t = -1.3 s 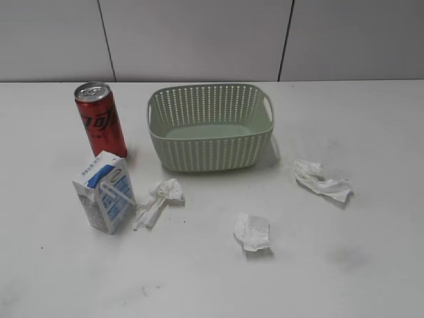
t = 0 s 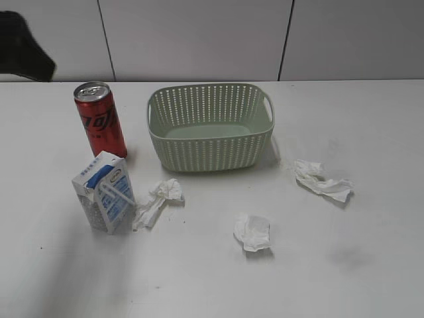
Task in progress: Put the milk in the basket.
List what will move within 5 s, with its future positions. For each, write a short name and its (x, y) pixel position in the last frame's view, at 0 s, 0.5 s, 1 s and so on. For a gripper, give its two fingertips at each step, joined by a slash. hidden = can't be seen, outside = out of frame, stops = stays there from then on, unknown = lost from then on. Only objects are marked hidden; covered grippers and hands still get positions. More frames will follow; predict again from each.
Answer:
white and blue milk carton: (105, 192) (105, 192) (102, 192) (104, 167) (131, 124) (171, 124) (198, 124) (204, 123) stops
robot's left gripper: (9, 65)/(52, 76) (82, 154)/(116, 169) (95, 184)/(123, 198) (97, 186)/(113, 194) (141, 62)/(159, 66) (188, 94)/(204, 96) (194, 127)/(211, 131) (194, 116)/(221, 123) (163, 16)/(200, 28) outside outside

